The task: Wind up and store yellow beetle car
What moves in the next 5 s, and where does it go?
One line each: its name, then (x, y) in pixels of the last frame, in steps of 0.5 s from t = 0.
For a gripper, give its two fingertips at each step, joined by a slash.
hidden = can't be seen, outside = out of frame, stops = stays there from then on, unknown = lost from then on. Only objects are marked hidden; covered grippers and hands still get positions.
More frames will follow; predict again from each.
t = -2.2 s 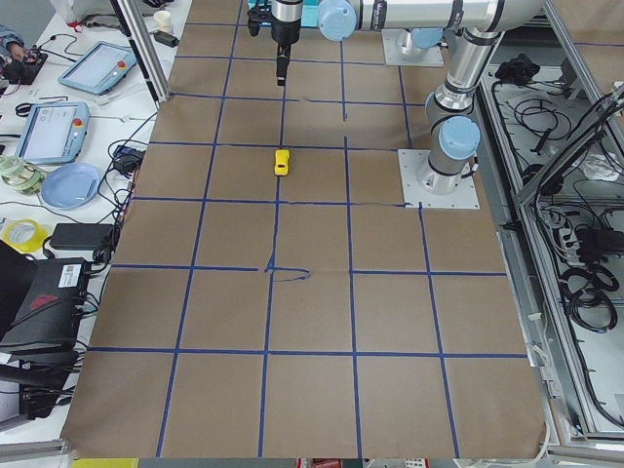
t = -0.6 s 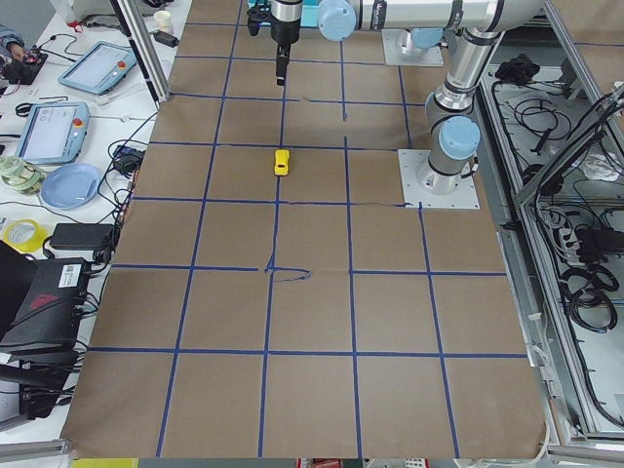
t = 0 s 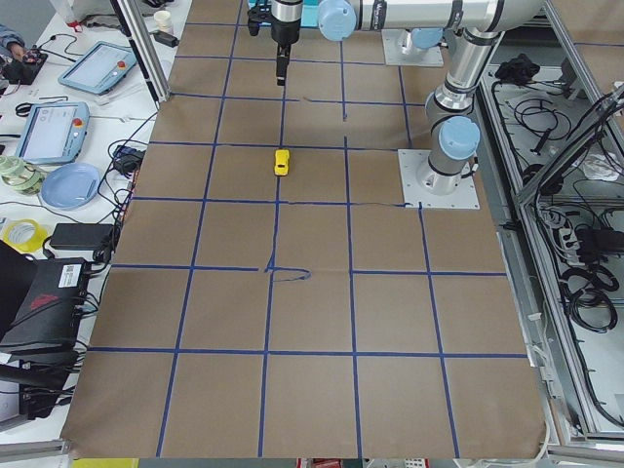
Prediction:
robot's left gripper: (281, 86)/(284, 67) (282, 86)/(284, 67) (281, 86)/(284, 68) (281, 86)/(284, 68) (282, 86)/(284, 68) (282, 86)/(284, 68) (281, 86)/(284, 68) (282, 90)/(285, 71) (278, 104)/(290, 88) (261, 129)/(283, 118) (259, 145)/(284, 141)

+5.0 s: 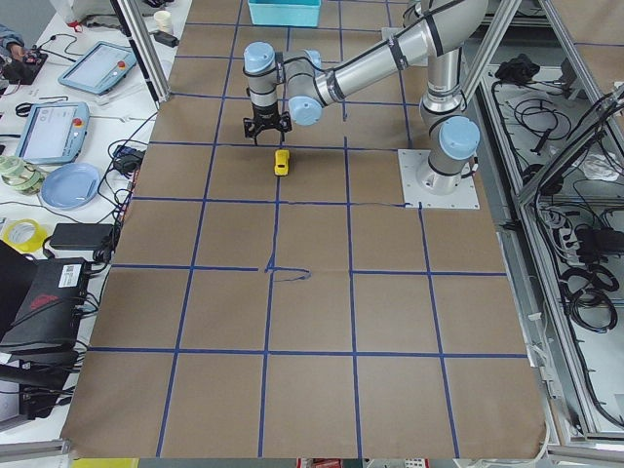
yellow toy beetle car: (282, 162) (282, 162) (282, 162) (282, 162) (282, 162) (282, 162) (282, 162) (281, 164) (280, 166) (279, 171) (279, 179)
robot's left gripper: (258, 144)/(283, 140) (267, 150)/(290, 150) (269, 154)/(289, 154) (267, 158)/(287, 158) (270, 161)/(289, 161) (268, 159)/(287, 159) (271, 161)/(290, 160) (275, 162)/(289, 162) (275, 163)/(287, 163) (275, 172)/(286, 171) (274, 183)/(286, 182)

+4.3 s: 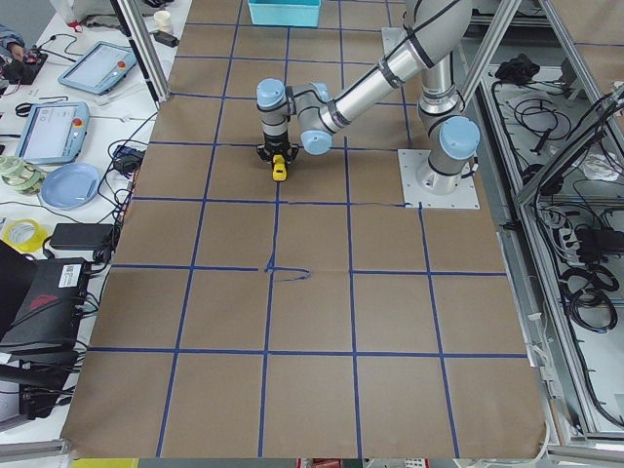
yellow toy beetle car: (279, 168) (279, 176) (280, 184) (280, 189) (280, 183) (280, 178) (280, 134) (281, 84) hidden hidden hidden
robot's left gripper: (275, 168)/(286, 167) (274, 178)/(286, 177) (275, 187)/(287, 186) (275, 191)/(287, 190) (275, 193)/(287, 192) (270, 193)/(290, 192) (267, 191)/(291, 189) (255, 168)/(278, 162) (251, 125)/(270, 111) (260, 103)/(267, 82) (274, 91)/(274, 71)

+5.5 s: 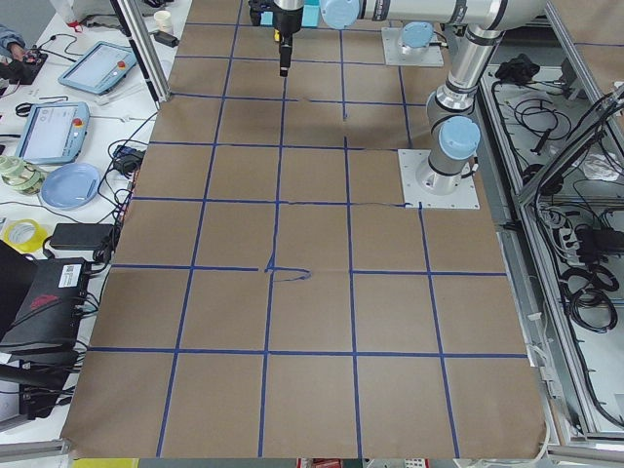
robot's right gripper: (287, 10)/(268, 7) (288, 25)/(270, 23) (292, 33)/(274, 31) (293, 36)/(276, 35) (289, 37)/(280, 36) (282, 32)/(272, 31) (275, 9)/(265, 8) outside outside (293, 1)/(285, 2) (295, 2)/(284, 2)

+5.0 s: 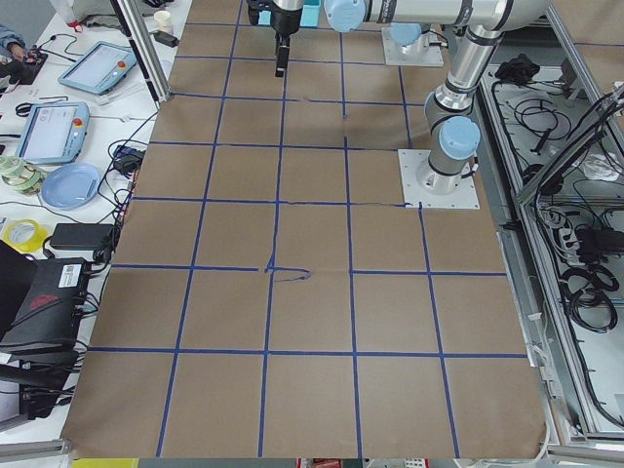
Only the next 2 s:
robot's right gripper: (295, 3)/(285, 3) outside outside outside outside

